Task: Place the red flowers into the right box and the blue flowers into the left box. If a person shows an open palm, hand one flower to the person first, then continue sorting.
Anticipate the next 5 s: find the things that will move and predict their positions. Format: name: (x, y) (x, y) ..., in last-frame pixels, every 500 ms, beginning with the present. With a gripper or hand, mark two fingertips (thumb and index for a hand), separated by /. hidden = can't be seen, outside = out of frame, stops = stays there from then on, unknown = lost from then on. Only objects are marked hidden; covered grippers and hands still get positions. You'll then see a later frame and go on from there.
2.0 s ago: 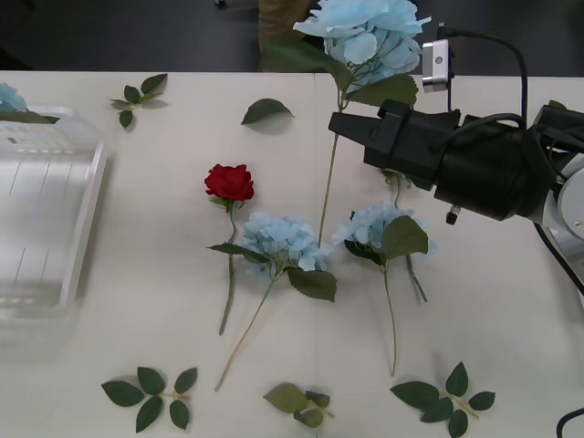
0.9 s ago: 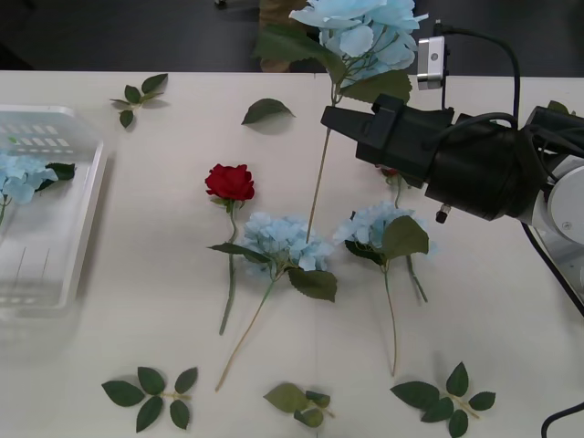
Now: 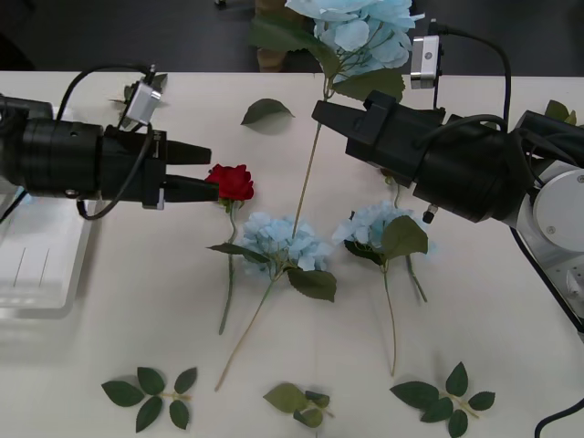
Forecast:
blue hydrangea: (334, 73) (330, 71) (328, 69) (327, 68) (328, 67) (328, 65) (328, 64) (324, 67) (216, 122) (55, 150) (26, 160)
robot's left gripper: (211, 190)/(205, 159) (316, 182)/(302, 153) (331, 186)/(323, 159) (347, 206)/(337, 179) (357, 201)/(347, 182) (354, 187)/(354, 186) (354, 186)/(354, 186) (352, 187)/(352, 186) (208, 220)/(207, 220) (3, 232)/(3, 232) outside
robot's right gripper: (315, 106)/(316, 106) (316, 105)/(316, 105) (316, 104)/(317, 104) (317, 103)/(317, 103) (317, 101)/(318, 101) (318, 99)/(319, 99) (321, 104)/(338, 116) (457, 122)/(466, 138) (490, 205)/(518, 206) (443, 184)/(474, 186) (413, 194)/(445, 192)

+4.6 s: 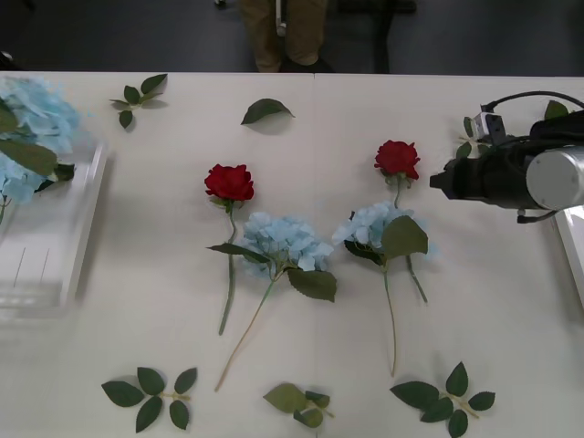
blue hydrangea: (22, 153) (27, 162) (32, 170) (38, 175) stops
red rose: (400, 203) (400, 203) (400, 203) (400, 203) (407, 207) (505, 151) hidden hidden hidden hidden hidden
robot's left gripper: outside outside outside outside (54, 237)/(38, 223) (160, 206)/(133, 200) (224, 224)/(189, 218) (235, 237)/(198, 230) (242, 242)/(204, 236) (250, 232)/(217, 227) (241, 222)/(240, 221)
robot's right gripper: (434, 181)/(465, 183) (407, 199)/(438, 196) (386, 190)/(416, 186) (385, 191)/(408, 186) (397, 189)/(397, 189) (478, 157)/(478, 157) outside outside outside outside (545, 166)/(573, 184)

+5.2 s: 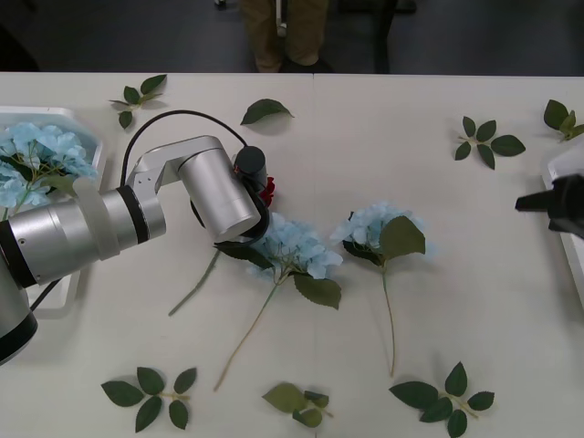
red rose: (230, 228) (190, 230) (208, 131) (274, 120) (339, 108) (391, 98) (391, 98) (391, 98) (391, 97) (391, 97) (397, 96)
robot's left gripper: (240, 222)/(240, 222) (202, 227)/(202, 227) (212, 142)/(212, 142) (324, 86)/(324, 85) (398, 109)/(398, 109) (399, 114)/(399, 114) (399, 114)/(399, 114) (399, 114)/(399, 113) (399, 114)/(399, 113) (399, 114)/(399, 114) (406, 121)/(391, 110)
robot's right gripper: (522, 202)/(550, 220) (482, 268)/(522, 282) (391, 275)/(432, 275) (369, 269)/(409, 267) (397, 261)/(438, 258) (418, 215)/(452, 204) (394, 194)/(427, 175) (341, 206)/(374, 188) (330, 181)/(350, 171) (340, 175)/(341, 174) (341, 173)/(341, 173)

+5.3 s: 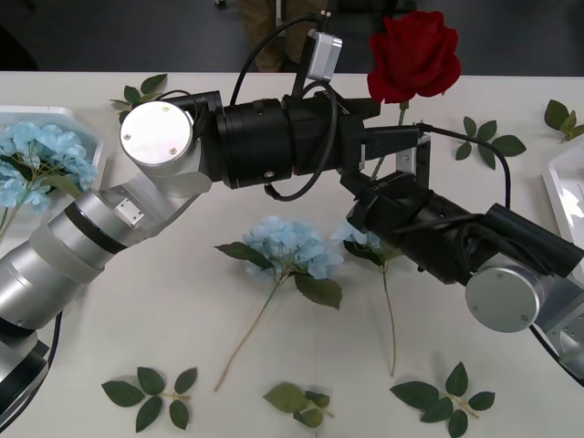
red rose: (404, 95) (453, 104) hidden hidden hidden hidden (577, 192) hidden (577, 192) stops
blue hydrangea: (281, 280) (281, 280) (281, 280) (281, 280) (281, 280) (281, 280) (281, 280) (281, 280) (273, 278) (248, 252) (88, 162)
robot's left gripper: (415, 130)/(382, 105) (392, 137)/(361, 110) (218, 218)/(193, 202) (176, 228)/(130, 219) (241, 251)/(188, 235) (245, 290)/(191, 274) (277, 311)/(226, 294) (276, 312)/(228, 298) (263, 304)/(255, 301) (245, 280)/(244, 280) (82, 197)/(82, 197)
robot's right gripper: (343, 174)/(344, 173) (395, 194)/(396, 194) (517, 170)/(517, 170) outside outside outside outside (530, 222)/(560, 231) (437, 259)/(465, 259) (385, 289)/(412, 284) (374, 271)/(380, 270)

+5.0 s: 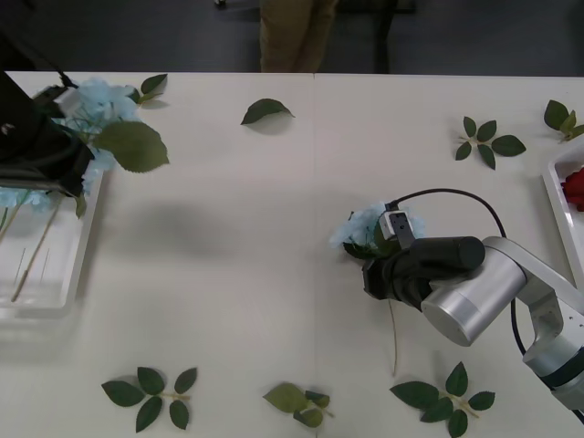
blue hydrangea: (88, 162) (18, 148) (11, 208) (18, 226) stops
blue hydrangea: (381, 261) (376, 218) (362, 115) (370, 89) (402, 36) (405, 14) (374, 14) (344, 14) hidden hidden hidden
human hand: outside outside (181, 100)/(223, 134) (213, 155)/(254, 187) (227, 153)/(266, 185) (262, 126)/(290, 163) (294, 93)/(315, 123) (326, 60)/(340, 84) outside outside outside
robot's left gripper: (82, 197)/(82, 197) outside outside outside outside outside (4, 212)/outside (5, 212)/outside (6, 212)/outside (105, 215)/(102, 176) (235, 205)/(227, 172)
robot's right gripper: (374, 271)/(380, 270) (371, 233)/(371, 233) (346, 136)/(346, 136) (352, 108)/(353, 108) (386, 38)/(386, 38) outside outside outside (327, 18)/outside (421, 126)/(458, 131) (410, 159)/(437, 153)

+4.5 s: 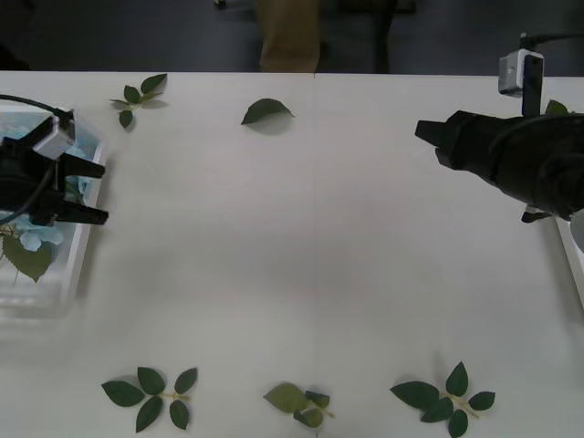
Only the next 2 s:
robot's left gripper: (105, 215)/(102, 176) (235, 205)/(227, 172) (313, 210)/(303, 176) (264, 245)/(276, 203) (211, 243)/(224, 201)
robot's right gripper: (421, 126)/(458, 131) (410, 159)/(437, 153) (414, 169)/(430, 147) (405, 186)/(420, 157) (404, 184)/(420, 156)

